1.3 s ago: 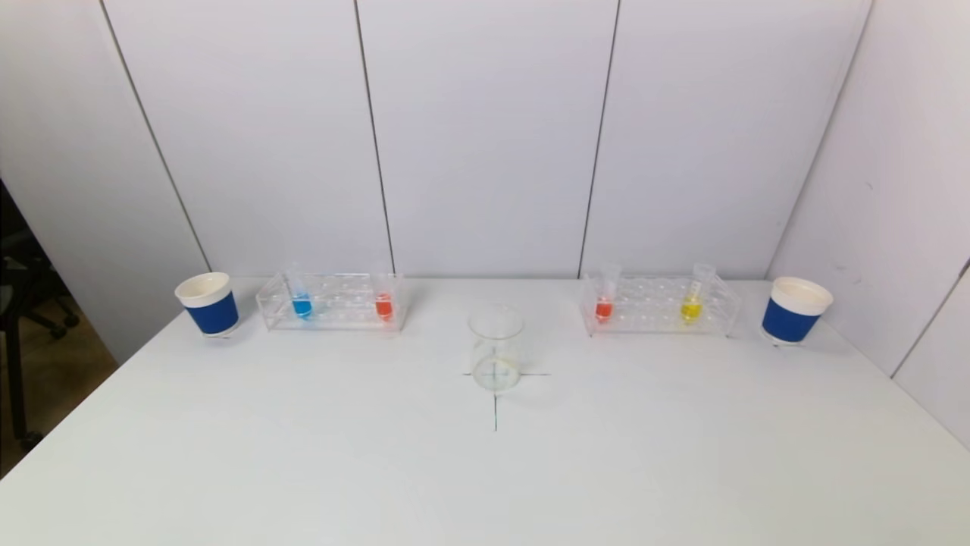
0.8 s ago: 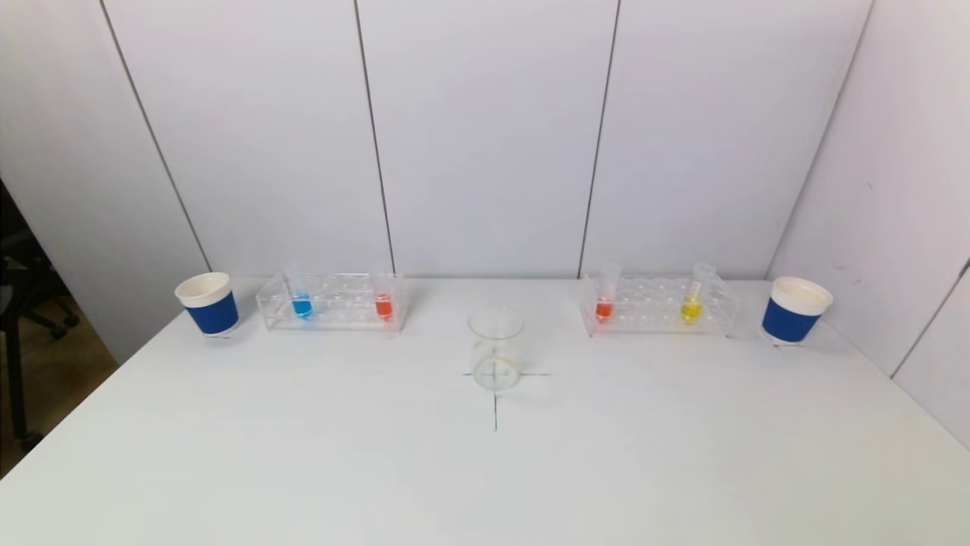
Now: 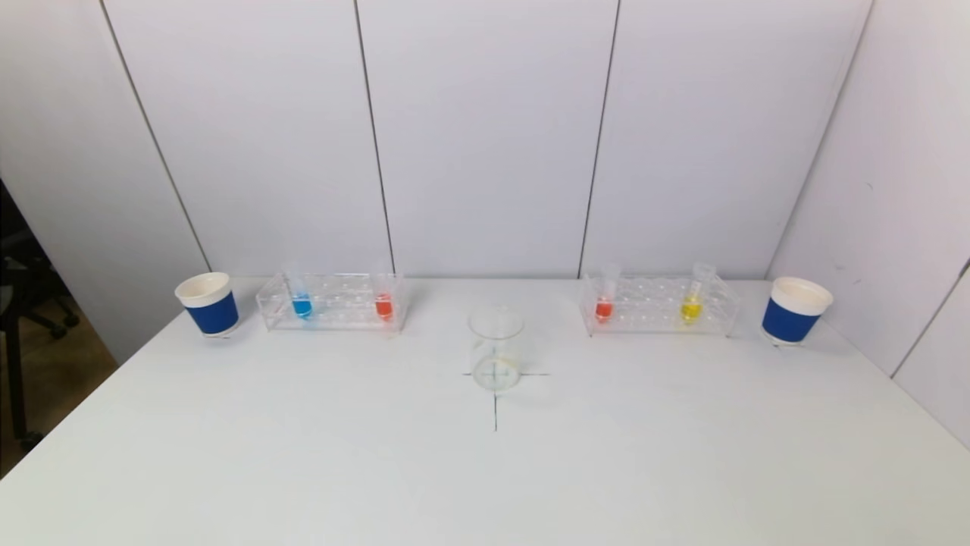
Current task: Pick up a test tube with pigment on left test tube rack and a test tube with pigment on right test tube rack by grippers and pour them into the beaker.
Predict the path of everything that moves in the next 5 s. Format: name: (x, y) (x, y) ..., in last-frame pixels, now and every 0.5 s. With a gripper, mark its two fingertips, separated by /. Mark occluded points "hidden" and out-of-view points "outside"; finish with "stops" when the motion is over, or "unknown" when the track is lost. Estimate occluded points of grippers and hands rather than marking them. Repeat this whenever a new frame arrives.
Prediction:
robot's right gripper: outside outside outside outside outside (930, 219)/outside (824, 238)/(917, 247) (768, 260)/(849, 267) (739, 277)/(814, 284) (723, 286)/(793, 293) (710, 287)/(777, 293)

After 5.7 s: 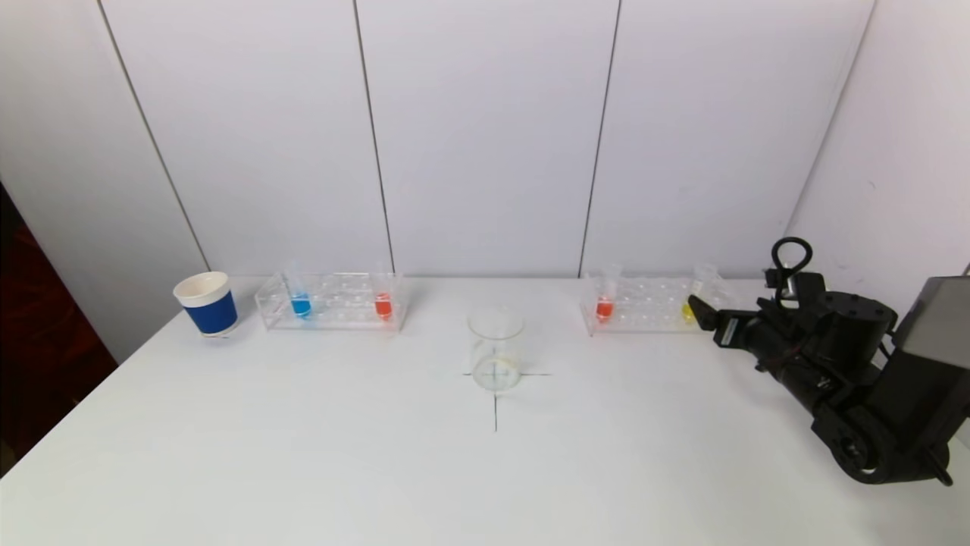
robot's right gripper: (701, 294)/(765, 300) (699, 290)/(762, 297) (694, 283)/(756, 289) (691, 279)/(751, 285) (687, 276)/(747, 282) (683, 275)/(742, 280) (678, 276)/(736, 281) stops

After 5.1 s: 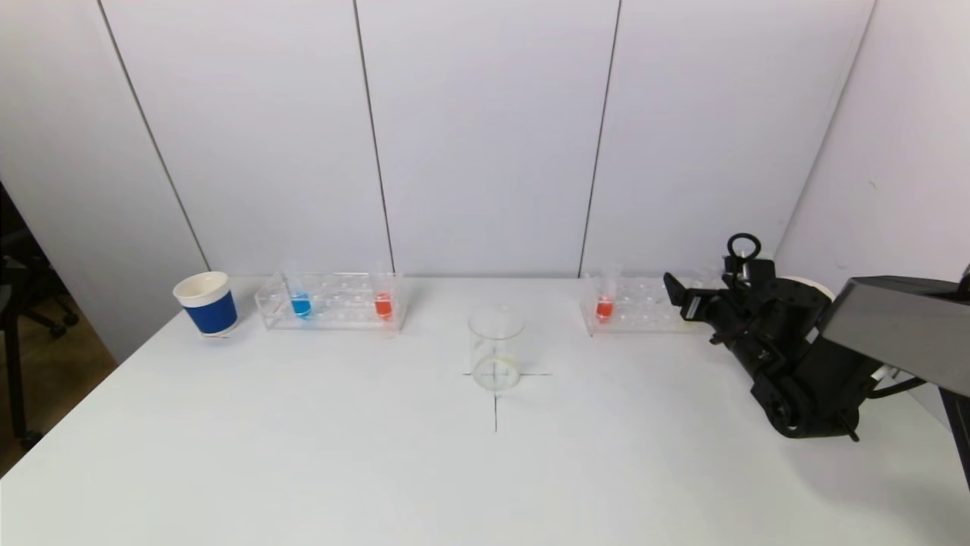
test tube with yellow pigment: (697, 294) (698, 293) (700, 291) (702, 287) (716, 262) (730, 232) (733, 190) (730, 143) (703, 117) (651, 122) (610, 154)
robot's right gripper: (675, 271)/(730, 276) (694, 273)/(711, 275) (695, 273)/(710, 274) (701, 266)/(715, 268) (714, 243)/(730, 244) (726, 213)/(743, 214) (736, 172)/(755, 172) (731, 112)/(751, 112) (692, 75)/(712, 72) (636, 89)/(656, 81) (586, 133)/(602, 120)

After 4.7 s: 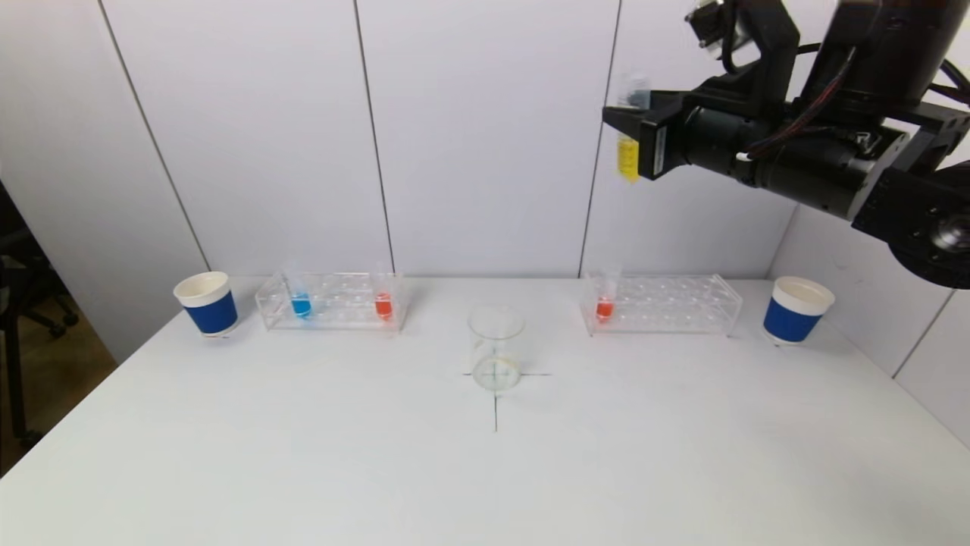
test tube with yellow pigment: (630, 129) (599, 167) (581, 180) (565, 191) (554, 206) (547, 220) (545, 230) (543, 240) (541, 246) (540, 251) (538, 258)
robot's right gripper: (617, 100)/(636, 91) (579, 146)/(594, 132) (565, 166)/(577, 150) (543, 182)/(552, 165) (528, 208)/(534, 190) (523, 218)/(527, 200) (518, 226)/(521, 207) (516, 237)/(517, 218) (513, 244)/(514, 226) (511, 248)/(512, 231) (511, 256)/(511, 239)

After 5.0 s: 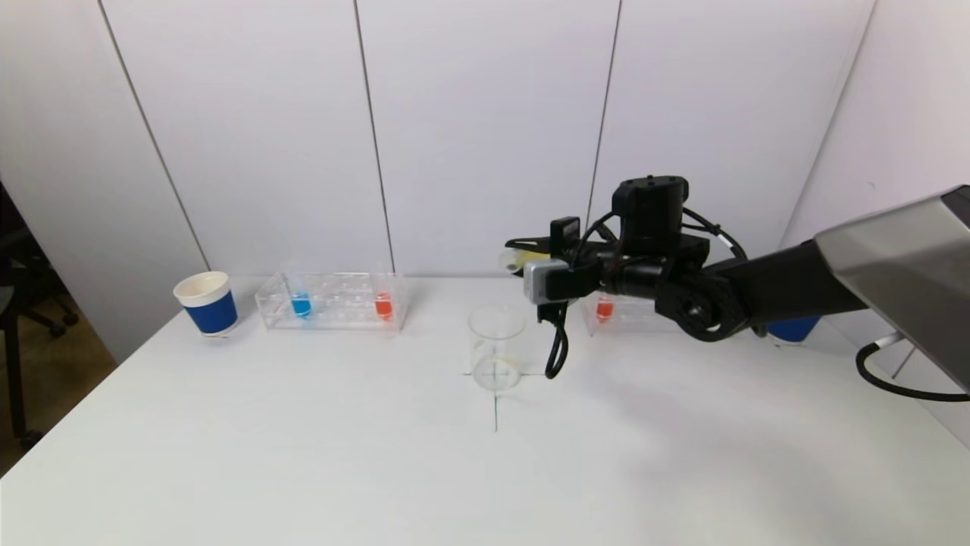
test tube with yellow pigment: (538, 258) (538, 259) (537, 261) (537, 262) (535, 265) (533, 268) (529, 268) (525, 268) (526, 252) (543, 215) (584, 181)
robot's right gripper: (511, 256)/(511, 239) (512, 263)/(511, 247) (515, 263)/(513, 247) (514, 264)/(512, 249) (514, 266)/(510, 251) (512, 270)/(507, 256) (512, 273)/(505, 260) (507, 276)/(500, 262) (501, 255)/(499, 237) (513, 211)/(518, 192) (562, 167)/(572, 151)

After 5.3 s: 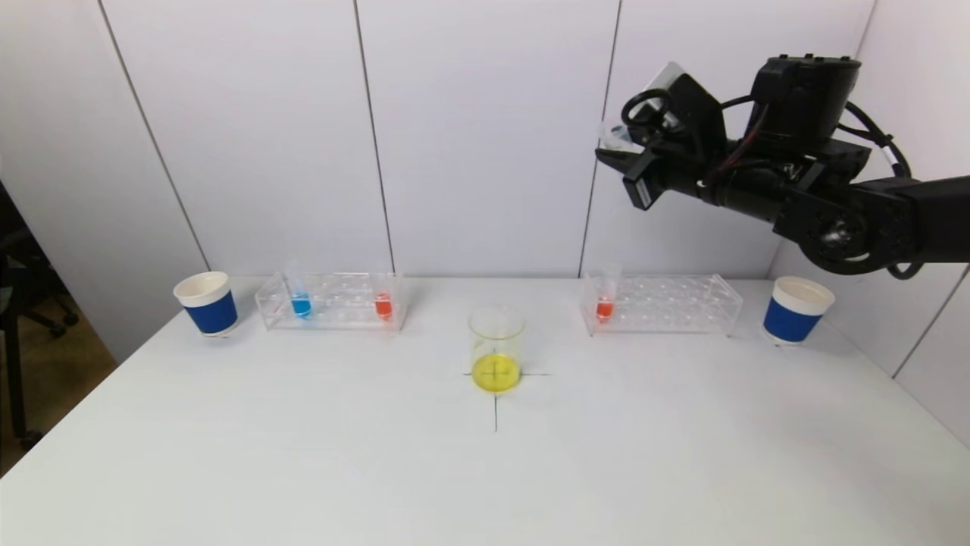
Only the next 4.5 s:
test tube with yellow pigment: (623, 156) (698, 133) (752, 152) (805, 173) (858, 194) (842, 216) (827, 239) (812, 260) (806, 275) (804, 283)
robot's right gripper: (605, 140)/(619, 126) (682, 111)/(699, 102) (753, 121)/(771, 119) (816, 134)/(835, 134) (849, 166)/(868, 167) (836, 192)/(855, 194) (818, 218)/(835, 220) (806, 235)/(823, 237) (801, 248)/(817, 250) (798, 257)/(814, 258)

